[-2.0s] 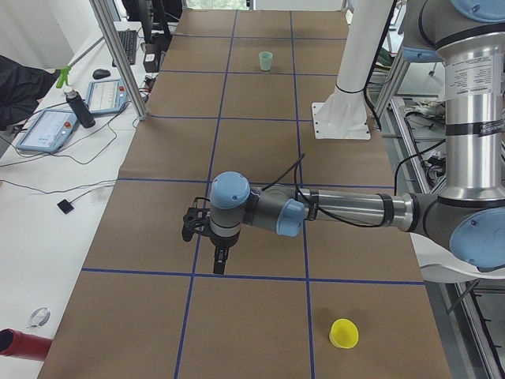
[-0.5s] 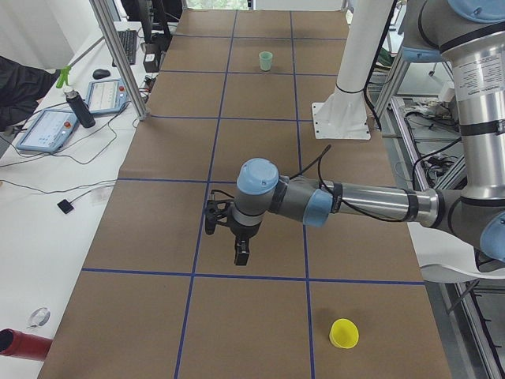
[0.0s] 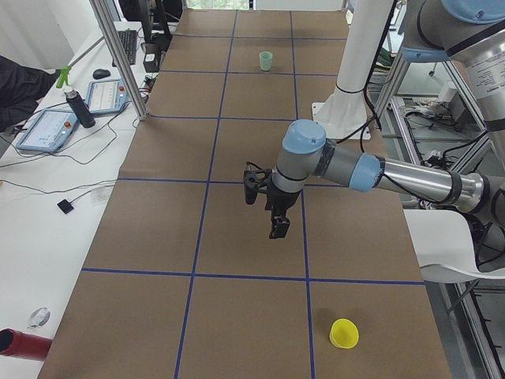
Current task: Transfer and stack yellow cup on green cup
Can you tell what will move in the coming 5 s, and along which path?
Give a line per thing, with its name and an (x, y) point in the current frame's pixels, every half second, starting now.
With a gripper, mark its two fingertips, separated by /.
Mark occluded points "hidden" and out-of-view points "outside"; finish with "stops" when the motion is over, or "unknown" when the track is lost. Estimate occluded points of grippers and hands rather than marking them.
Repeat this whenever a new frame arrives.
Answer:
robot's left gripper: (273, 236)/(269, 210) (287, 225)/(275, 205) (300, 235)/(279, 221) (323, 243)/(297, 238) (332, 244)/(304, 243) (331, 255)/(303, 257) (333, 264)/(306, 269) (338, 279)/(310, 286) (340, 302)/(313, 311) (343, 319)/(317, 328) (349, 329)/(323, 339)

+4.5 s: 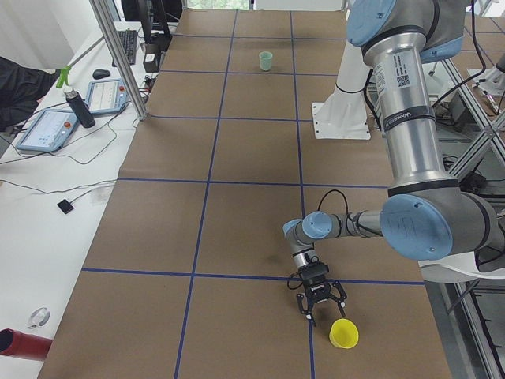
yellow cup: (344, 333) (345, 335) (347, 337) (348, 339) (348, 340) (350, 340) (342, 337) (303, 329) (267, 304) (235, 252) (202, 200)
robot's left gripper: (343, 319)/(317, 328) (349, 328)/(323, 339) (353, 330)/(327, 342) (358, 335)/(333, 348) (359, 337)/(336, 349) (359, 340)/(340, 349) (363, 339)/(343, 347) (316, 337)/(294, 340) (281, 322)/(260, 319) (231, 269)/(217, 259) (199, 208)/(193, 194)

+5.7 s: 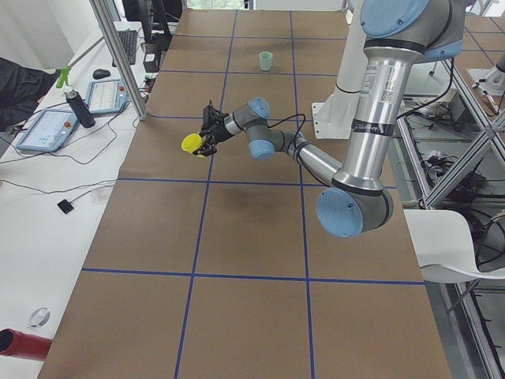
yellow cup: (194, 144) (209, 130) (224, 115) (239, 100) (244, 97) (249, 93) (254, 90) stops
robot's left gripper: (196, 148)/(197, 135) (210, 127)/(215, 116) (227, 114)/(233, 103) (236, 104)/(245, 95) (246, 104)/(255, 95) (249, 98)/(258, 89) stops
robot's right gripper: (244, 12)/(243, 7) (231, 33)/(231, 28) (228, 47)/(226, 43) (228, 64)/(226, 61) (231, 79)/(229, 77) (234, 82)/(232, 80) (238, 85)/(236, 83) (243, 87)/(241, 85) (246, 88)/(244, 86) (248, 89)/(247, 87) (250, 90)/(249, 88)

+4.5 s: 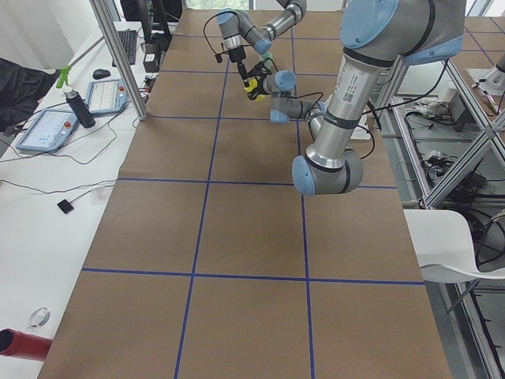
yellow cup: (255, 89) (255, 89) (255, 89) (255, 89) (255, 89) (254, 88) (254, 88) (254, 88) (254, 88) (249, 85) (239, 72)
robot's right gripper: (248, 89)/(247, 87) (250, 90)/(249, 88) (251, 90)/(250, 88) (251, 90)/(250, 89) (252, 90)/(251, 90) (252, 90)/(252, 90) (252, 90)/(252, 90) (253, 89)/(253, 89) (253, 89)/(252, 89) (249, 88)/(249, 88) (237, 80)/(237, 80)

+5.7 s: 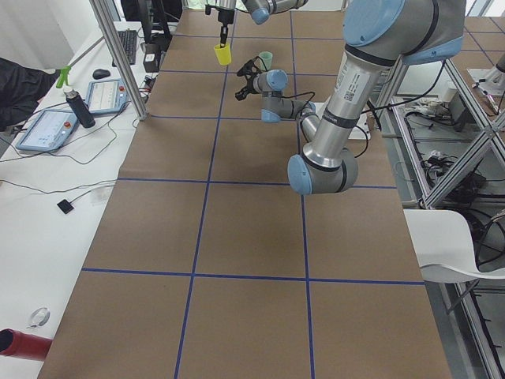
yellow cup: (223, 54) (233, 49) (243, 45) (253, 40) (257, 44) (260, 47) (263, 49) (264, 52) (265, 56) stops
robot's left gripper: (235, 96)/(247, 84) (230, 102)/(242, 90) (224, 105)/(235, 93) (212, 120)/(223, 108) (198, 147)/(212, 135) (192, 153)/(207, 141) (192, 154)/(207, 141) (190, 155)/(205, 142) (190, 156)/(205, 143) (184, 161)/(199, 148) (166, 186)/(184, 171)
robot's right gripper: (222, 50)/(222, 49) (234, 40)/(234, 40) (246, 37)/(246, 36) (252, 38)/(252, 38) (257, 42)/(256, 41) (260, 45)/(259, 44) (260, 47)/(260, 46) (261, 48)/(261, 47) (261, 51)/(259, 46) (260, 52)/(257, 44) (253, 44)/(252, 36)

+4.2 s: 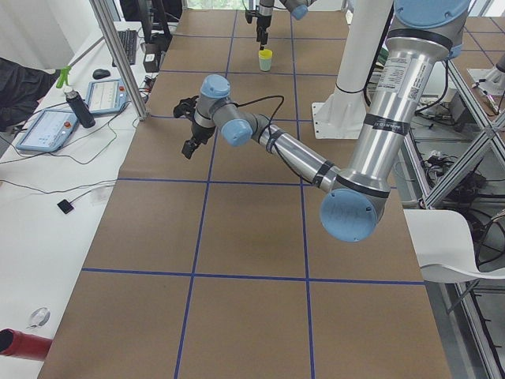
robot's left gripper: (189, 157)/(204, 144) (177, 170)/(193, 155) (156, 203)/(175, 186) (143, 255)/(165, 232) (169, 291)/(187, 263) (190, 309)/(205, 280) (192, 295)/(205, 267) (194, 285)/(205, 256) (196, 282)/(207, 253) (196, 277)/(207, 248) (195, 283)/(206, 255)
robot's right gripper: (261, 52)/(258, 44) (259, 50)/(256, 42) (249, 39)/(248, 31) (250, 27)/(248, 18) (255, 16)/(254, 8) (255, 13)/(254, 6) (251, 14)/(251, 7) (250, 11)/(251, 5) stops

